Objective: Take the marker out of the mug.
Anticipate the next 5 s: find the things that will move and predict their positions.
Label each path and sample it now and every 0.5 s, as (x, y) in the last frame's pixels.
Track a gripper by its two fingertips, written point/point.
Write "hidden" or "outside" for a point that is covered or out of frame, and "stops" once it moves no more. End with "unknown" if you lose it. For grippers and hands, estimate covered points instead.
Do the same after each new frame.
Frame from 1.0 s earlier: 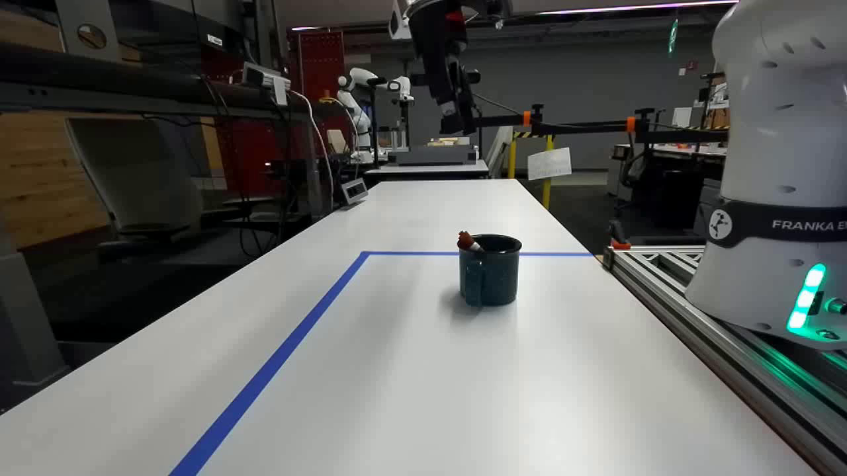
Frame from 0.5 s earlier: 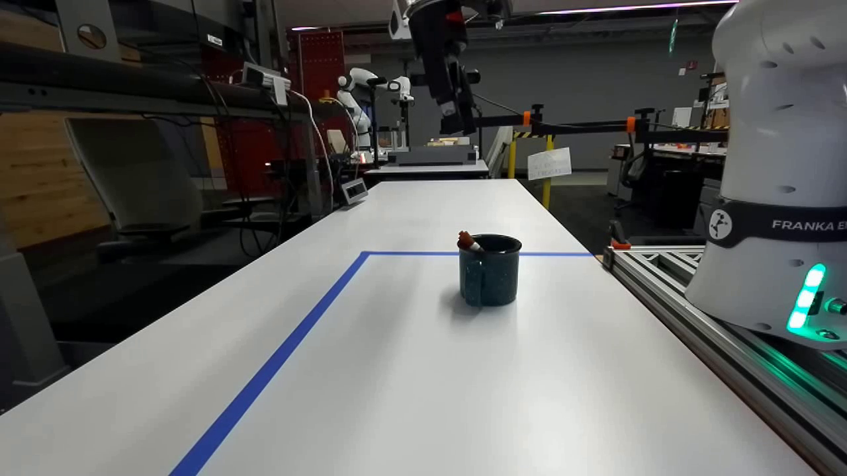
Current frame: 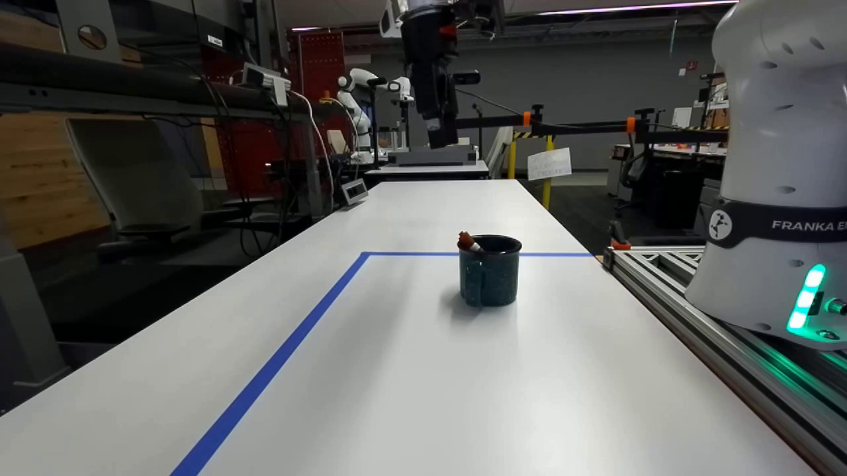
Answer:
gripper: (451, 144)/(440, 149) (457, 165)/(455, 175) (464, 173)/(465, 184) (438, 173)/(434, 187) (450, 194)/(447, 207) (467, 212)/(466, 225) (474, 224)/(474, 236) (476, 222)/(473, 232) (475, 223)/(473, 232) (470, 226)/(468, 235) (465, 233)/(463, 241)

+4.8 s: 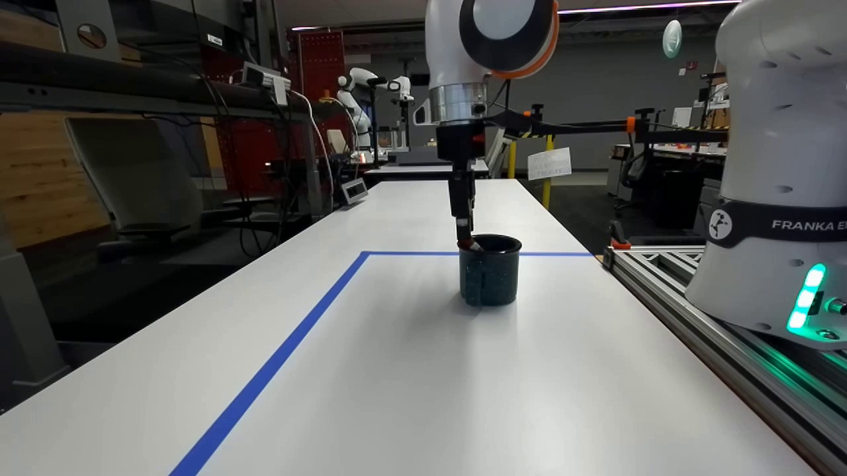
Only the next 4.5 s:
marker with red cap: (484, 264) (484, 264) (484, 263) (476, 213) (476, 196) (470, 221) (468, 250) (468, 266) (468, 274) (468, 274)
gripper: (466, 231)/(464, 239) (462, 237)/(461, 241) (461, 236)/(461, 239) (453, 190)/(451, 191) (453, 165)/(451, 167) (453, 204)/(451, 207) (450, 235)/(447, 239) (444, 248)/(437, 258) (436, 212)/(421, 225) (430, 177)/(420, 186)

